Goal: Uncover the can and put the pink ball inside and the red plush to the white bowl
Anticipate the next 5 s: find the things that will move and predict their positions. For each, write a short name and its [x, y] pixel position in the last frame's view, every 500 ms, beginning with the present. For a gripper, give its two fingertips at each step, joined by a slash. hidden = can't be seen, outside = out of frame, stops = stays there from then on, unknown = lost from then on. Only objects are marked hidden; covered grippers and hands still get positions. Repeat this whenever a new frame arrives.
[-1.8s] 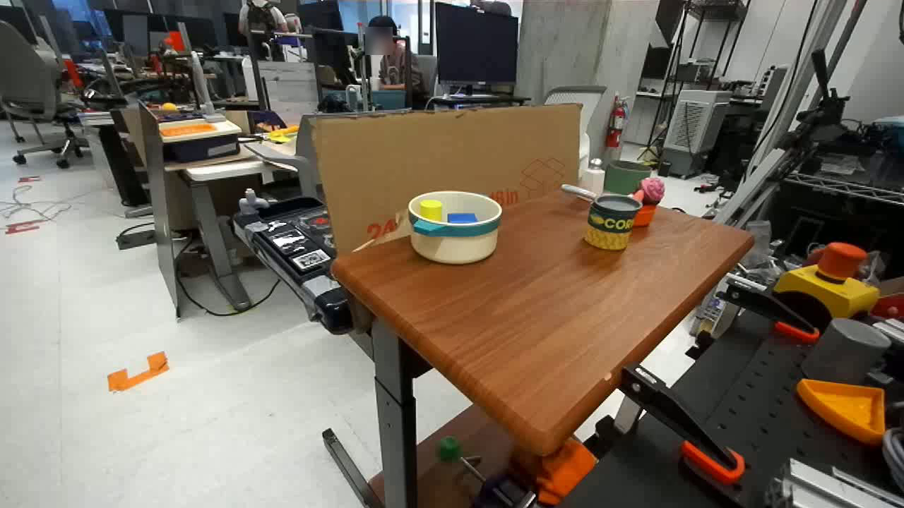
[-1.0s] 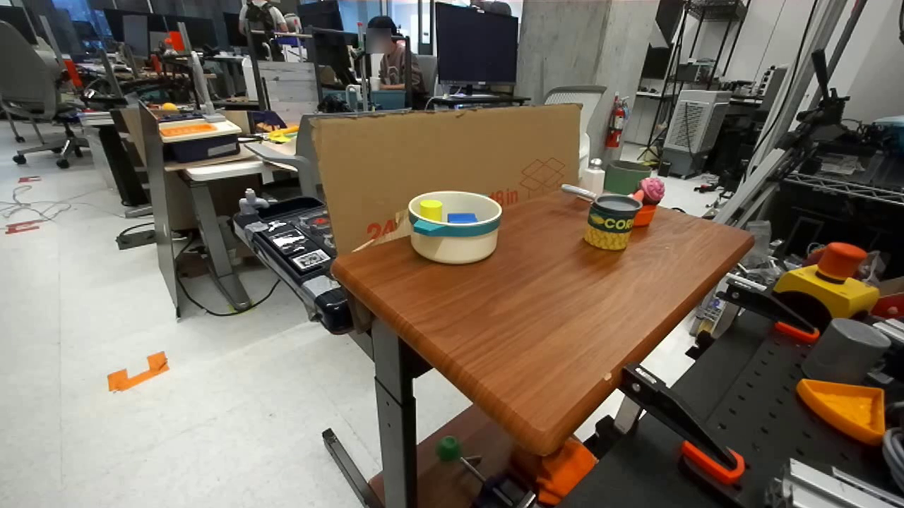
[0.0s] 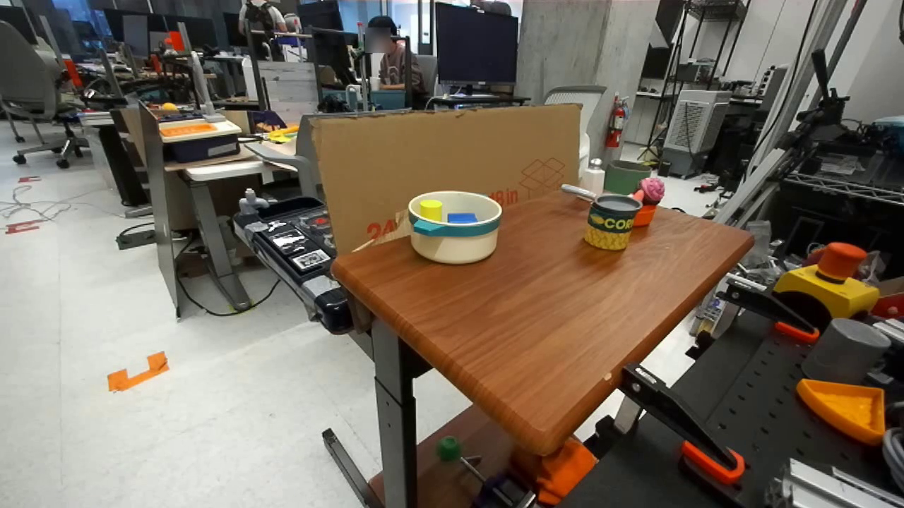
gripper: outside outside outside [702, 17]/[659, 22] [691, 38]/[642, 47] [698, 43]/[646, 52] [704, 44]/[651, 52] [688, 66]/[640, 78] [677, 85]/[634, 102] [681, 77]/[638, 95] [689, 95]/[648, 115]

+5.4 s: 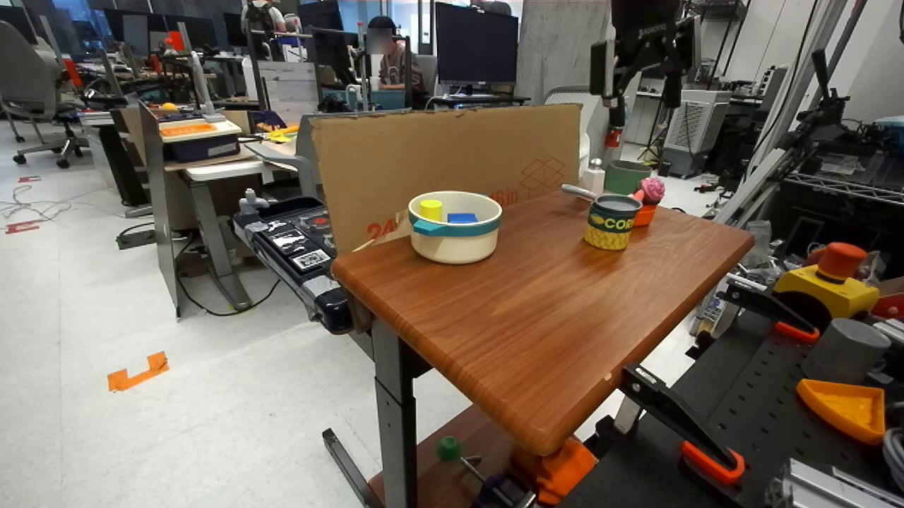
gripper: [671, 108]/[620, 126] [673, 130]/[614, 143] [676, 142]/[615, 153] [676, 154]/[614, 165] [665, 163]/[606, 172] [655, 165]/[595, 172] [642, 156]/[581, 161] [653, 164]/[593, 171] [673, 165]/[614, 178] [661, 162]/[600, 172] [653, 159]/[591, 167]

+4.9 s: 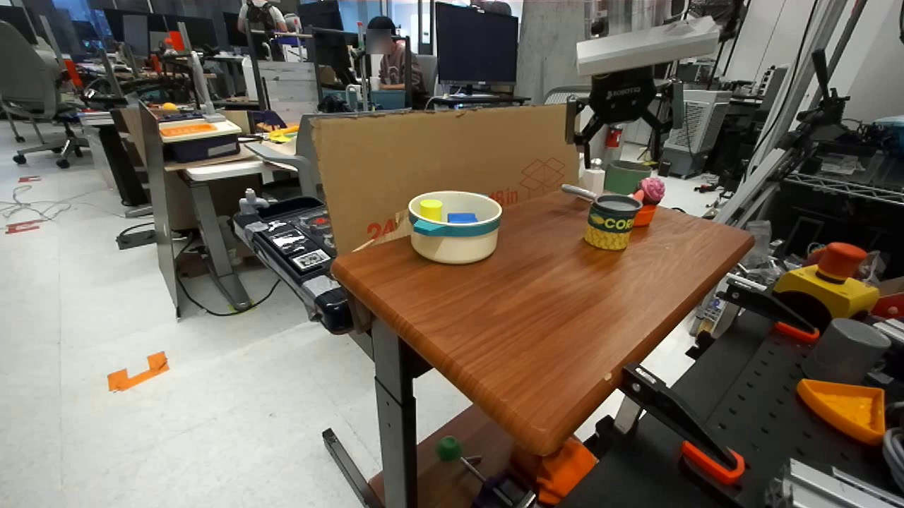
gripper: [652, 159]/[590, 167] [651, 166]/[589, 174] [636, 175]/[570, 179] [640, 171]/[574, 177] [637, 178]/[573, 183] [633, 182]/[570, 187] [641, 189]/[578, 196] [653, 188]/[590, 196] [661, 191]/[598, 201] [662, 193]/[599, 204] [646, 204]/[615, 209]

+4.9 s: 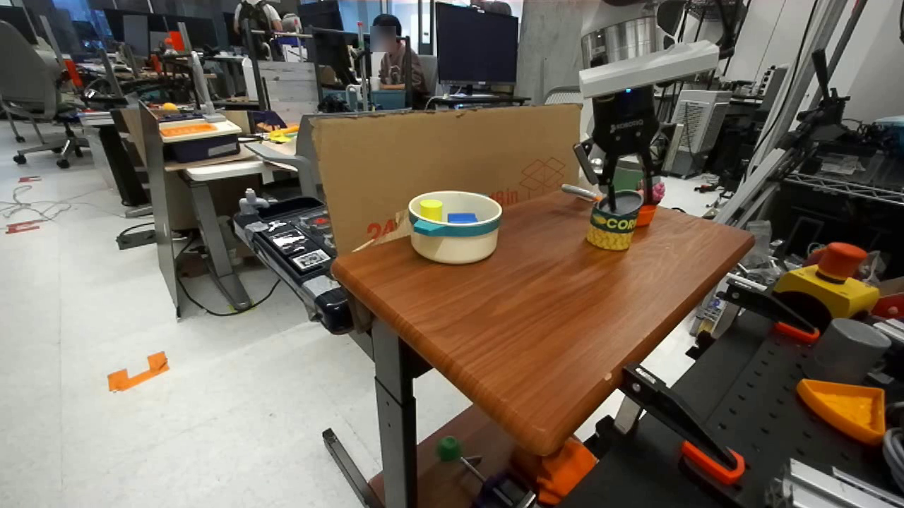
grey can lid: [617, 203] [609, 204] [604, 199] [599, 192] [591, 184] [581, 177] [570, 170] [553, 171] [533, 173] [512, 168] [496, 168]
gripper: [648, 203]/[613, 209] [632, 201]/[628, 202] [631, 200]/[627, 201] [625, 194]/[621, 195] [619, 156]/[616, 156] [607, 153]/[604, 153] [594, 164]/[591, 164] [580, 167]/[576, 167] [557, 166]/[554, 167] [537, 154]/[533, 154] [520, 167]/[517, 167]

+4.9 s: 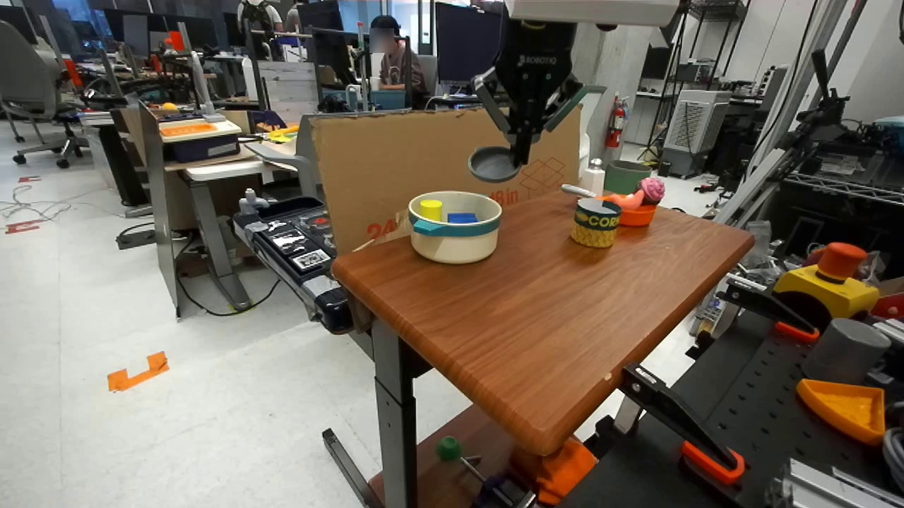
grey can lid: [494, 164] [503, 190] [497, 189] [488, 190] [486, 205] hidden hidden hidden hidden hidden hidden
gripper: [519, 163]/[516, 163] [526, 190]/[523, 191] [520, 187]/[517, 187] [510, 183]/[507, 183] [519, 184]/[501, 186] [541, 179]/[488, 185] [582, 149]/[518, 155] [630, 109]/[562, 118] [663, 85]/[593, 94] [689, 61]/[619, 69] [687, 65]/[619, 74]

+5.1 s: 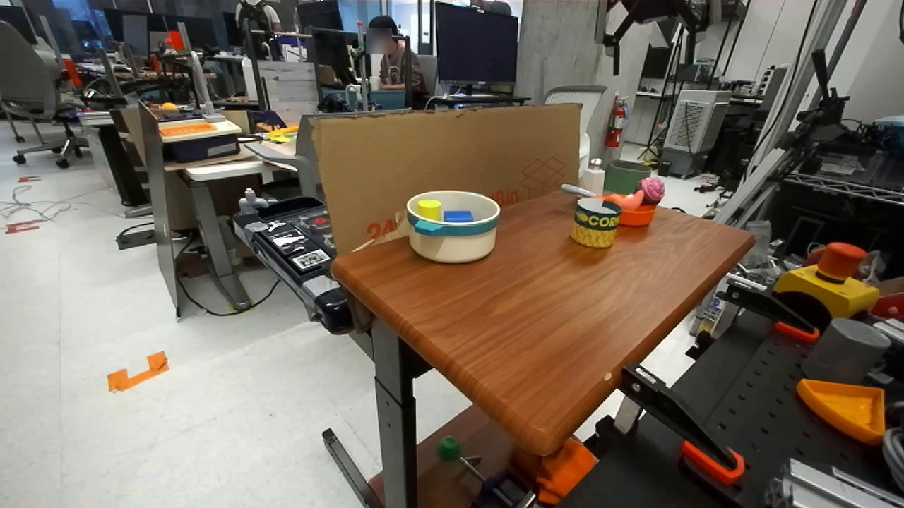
gripper: [686, 66]/[619, 76] [678, 72]/[614, 83] [676, 95]/[614, 107] [677, 111]/[617, 121] [680, 127]/[621, 141] [661, 149]/[605, 162] [664, 143]/[606, 153] [675, 119]/[615, 124] [692, 109]/[631, 110] [702, 106]/[642, 105] [706, 117]/[645, 117]

